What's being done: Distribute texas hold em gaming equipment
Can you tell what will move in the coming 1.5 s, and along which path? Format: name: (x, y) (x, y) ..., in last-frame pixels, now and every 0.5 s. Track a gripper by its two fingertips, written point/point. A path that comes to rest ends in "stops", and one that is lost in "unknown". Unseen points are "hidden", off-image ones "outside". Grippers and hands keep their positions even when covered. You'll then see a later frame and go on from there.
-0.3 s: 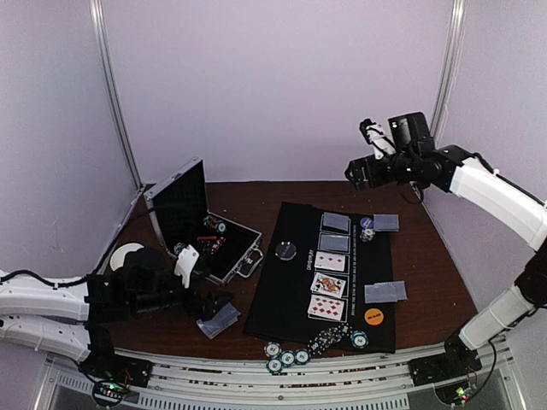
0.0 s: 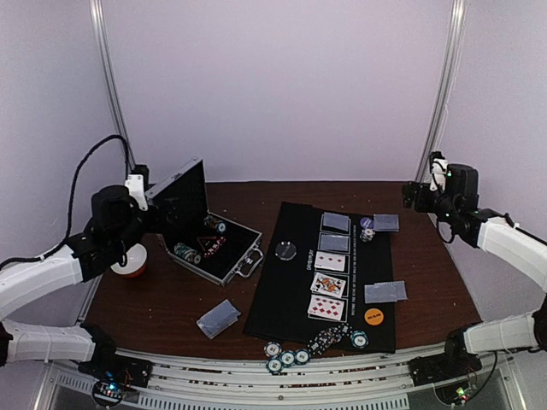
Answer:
silver aluminum poker case: (202, 227) (208, 237) (214, 243) (214, 243)
left gripper: (177, 205)/(174, 224) (154, 216)/(148, 222) (143, 224)/(134, 222) (148, 225)/(138, 225)
right gripper: (407, 207)/(404, 188) (408, 236)/(409, 214) (405, 256)/(405, 232) (403, 248)/(404, 224)

